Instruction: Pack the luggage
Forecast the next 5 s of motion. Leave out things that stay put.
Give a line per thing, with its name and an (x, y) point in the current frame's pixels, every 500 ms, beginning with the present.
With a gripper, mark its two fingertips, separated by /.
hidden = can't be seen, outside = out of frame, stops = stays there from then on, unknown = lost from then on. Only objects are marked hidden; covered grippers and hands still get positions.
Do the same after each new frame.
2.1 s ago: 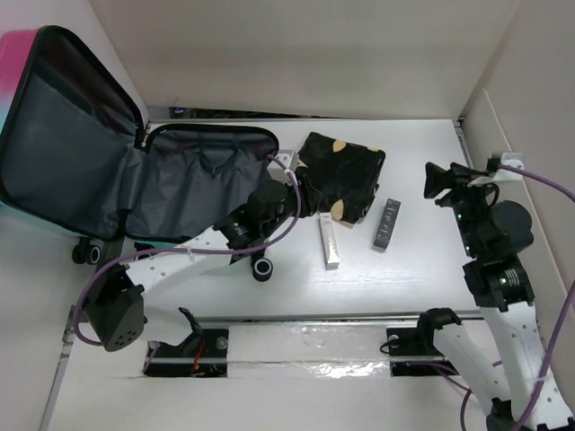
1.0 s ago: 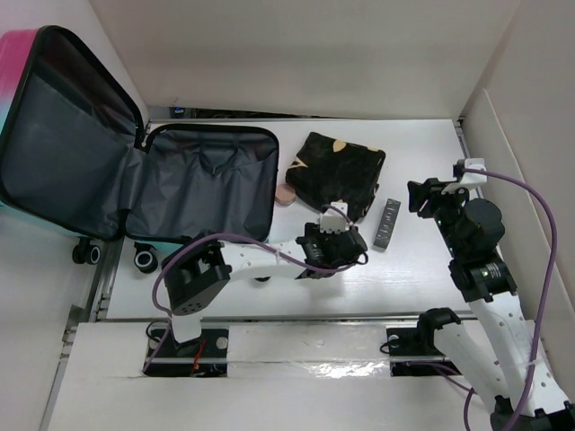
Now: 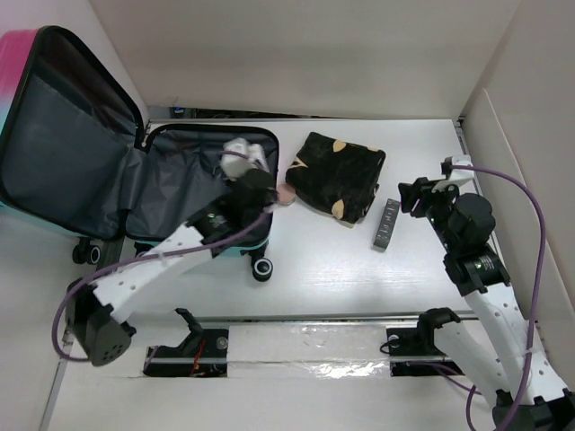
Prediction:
slim white box: (259, 164) (184, 209) hidden hidden hidden (169, 218) stops
slim black box: (387, 224) (387, 224) (389, 221) (327, 210) (233, 201) (217, 196) (217, 196) (217, 196) (217, 196) (217, 196) hidden
black towel with tan pattern: (337, 176) (337, 176) (337, 176) (337, 176) (337, 176) (337, 176) (337, 176) (339, 175) (343, 172) (348, 169) (274, 163)
robot's left gripper: (261, 184)/(273, 180) (213, 187)/(244, 173) (223, 197)/(247, 194) (204, 198)/(229, 201) (216, 200)/(219, 201) (273, 200)/(275, 201) (298, 202)/(327, 193) (309, 202)/(334, 183) (322, 193)/(330, 186) (326, 180)/(329, 179) (295, 130)/(299, 130)
robot's right gripper: (400, 182)/(416, 180) (388, 201)/(419, 203) (382, 221)/(400, 225) (374, 209)/(387, 211) (232, 159)/(261, 147) (369, 172)/(369, 172) (377, 186)/(406, 185) (373, 189)/(400, 183) stops

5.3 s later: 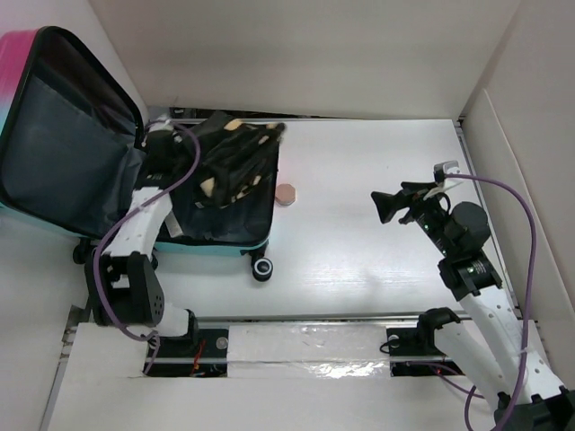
black towel with tan pattern: (230, 159) (212, 173) (207, 180) (204, 184) stops
round pink compact: (285, 194) (285, 194) (285, 194) (285, 194) (285, 194) hidden (219, 159) hidden hidden hidden hidden
robot's left gripper: (202, 162)/(206, 160) (176, 205)/(190, 192) (206, 168)/(220, 161) (208, 182)/(225, 181) (209, 189)/(226, 191) (208, 189)/(225, 191) (181, 191)/(204, 187) (159, 197)/(181, 186) (107, 233)/(128, 208) (56, 242)/(70, 212) (60, 227)/(62, 222)
robot's right gripper: (373, 191)/(401, 182) (379, 190)/(385, 188) (328, 215)/(346, 204) (291, 210)/(308, 195) (275, 202)/(292, 187) (286, 208)/(300, 197) (233, 166)/(250, 147) (299, 196)/(299, 196) (319, 201)/(321, 200) (310, 211)/(311, 210) (305, 214)/(307, 213)

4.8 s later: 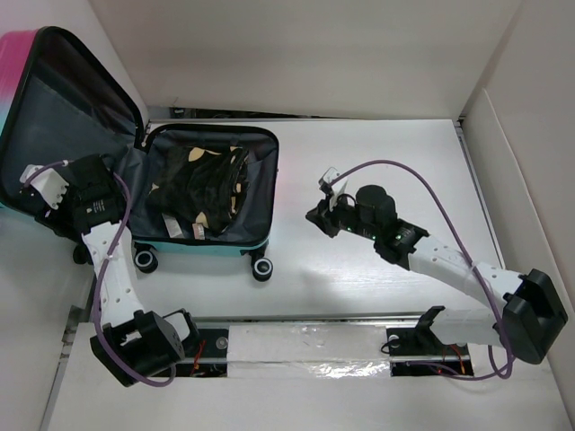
pink and teal suitcase: (130, 162) (147, 157) (188, 160) (201, 178) (206, 182) (206, 182) (230, 189) (266, 197) (289, 194) (281, 185) (281, 185)
black towel with tan pattern: (201, 187) (204, 184) (210, 178) hidden hidden hidden hidden hidden hidden hidden hidden
robot's left gripper: (57, 233)/(67, 213) (108, 197)/(112, 194) (183, 193)/(213, 195) (273, 219)/(283, 232) (175, 110)/(184, 105) (105, 136)/(112, 130) (137, 178)/(143, 172) (196, 192)/(200, 186) (213, 224)/(218, 220) (218, 233)/(225, 228) (193, 182)/(197, 177)
robot's right gripper: (305, 215)/(306, 214) (307, 215)/(308, 214) (310, 214)/(311, 212) (318, 204)/(318, 204) (321, 203)/(321, 203) (321, 206)/(321, 206) (334, 192)/(334, 192) (351, 178)/(351, 178) (336, 140)/(336, 140) (360, 113)/(385, 109) (368, 214)/(368, 214)

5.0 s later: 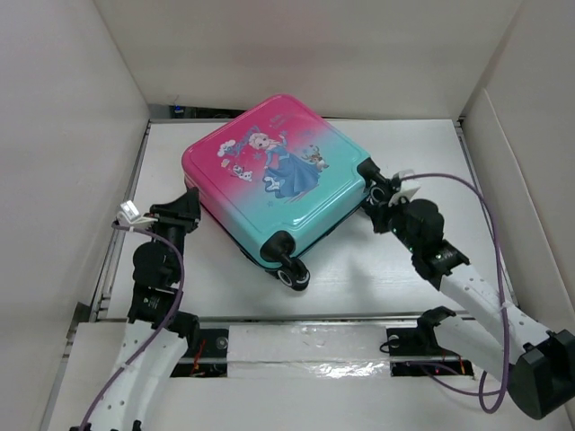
pink and teal suitcase: (281, 185) (281, 185) (281, 185) (277, 181) (279, 178) (284, 179) (285, 179) (287, 177) (288, 175) (280, 180) (281, 180)
robot's left gripper: (192, 191)/(196, 187) (175, 95)/(180, 87) (199, 143)/(203, 138) (205, 182)/(207, 178) (218, 220)/(222, 216) (228, 240)/(232, 236) (219, 226)/(225, 221) (219, 217)/(225, 211) (228, 208)/(232, 205) (239, 236)/(243, 233) (241, 244)/(249, 240)
robot's right gripper: (369, 204)/(369, 204) (356, 222)/(356, 222) (348, 224)/(348, 224) (346, 195)/(346, 195) (338, 137)/(339, 136) (344, 115)/(357, 111) (384, 214)/(384, 214) (377, 220)/(377, 220) (376, 212)/(376, 212) (368, 178)/(368, 178) (374, 192)/(385, 190)

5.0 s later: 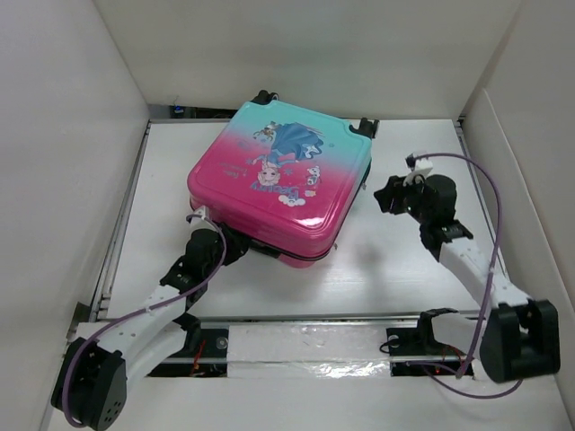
pink and teal suitcase: (281, 180) (281, 180) (281, 180) (280, 179) (283, 177) (290, 175) (297, 175) (297, 184) (304, 184) (354, 190) (344, 209)
robot's left gripper: (241, 244)/(249, 240) (249, 243)/(251, 243) (272, 258)/(275, 258) (276, 251)/(278, 252) (279, 246)/(286, 247) (296, 239)/(303, 240) (246, 209)/(264, 205) (185, 184)/(193, 171) (205, 191)/(212, 180) (251, 214)/(259, 206) (236, 219)/(245, 212)
robot's right gripper: (375, 192)/(385, 190) (343, 258)/(348, 252) (327, 250)/(335, 241) (324, 241)/(324, 241) (320, 256)/(320, 256) (321, 262)/(321, 262) (315, 262)/(315, 262) (312, 275)/(312, 275) (315, 271)/(315, 271) (286, 258)/(286, 258) (236, 285)/(251, 253)

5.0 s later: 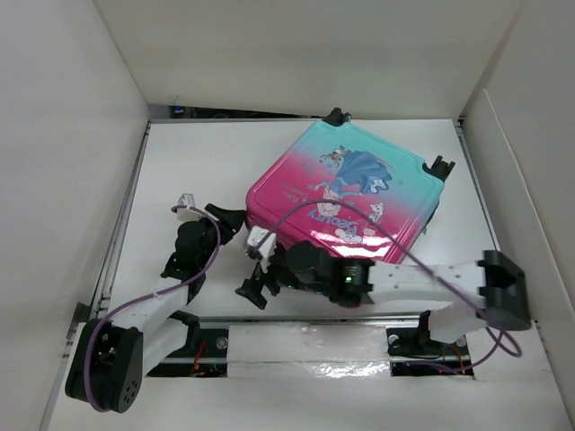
pink and teal suitcase: (344, 209) (344, 209) (337, 197) (313, 177) (295, 173) (295, 172) (295, 171) (295, 171) (294, 171) (292, 171) (296, 168)
robot's left gripper: (236, 219)/(245, 212) (236, 219)/(245, 213) (236, 219)/(248, 213) (242, 234)/(253, 231) (284, 263)/(293, 264) (282, 246)/(293, 246) (277, 237)/(287, 236) (270, 231)/(281, 229) (269, 232)/(280, 230) (280, 247)/(284, 247) (302, 240)/(307, 241)
robot's right gripper: (236, 284)/(251, 253) (413, 188)/(442, 193) (405, 182)/(429, 189) (337, 115)/(362, 113) (290, 110)/(313, 98) (271, 131)/(281, 114) (352, 240)/(352, 240) (344, 246)/(353, 240) (339, 235)/(345, 229) (336, 234)/(336, 234) (331, 252)/(331, 252)

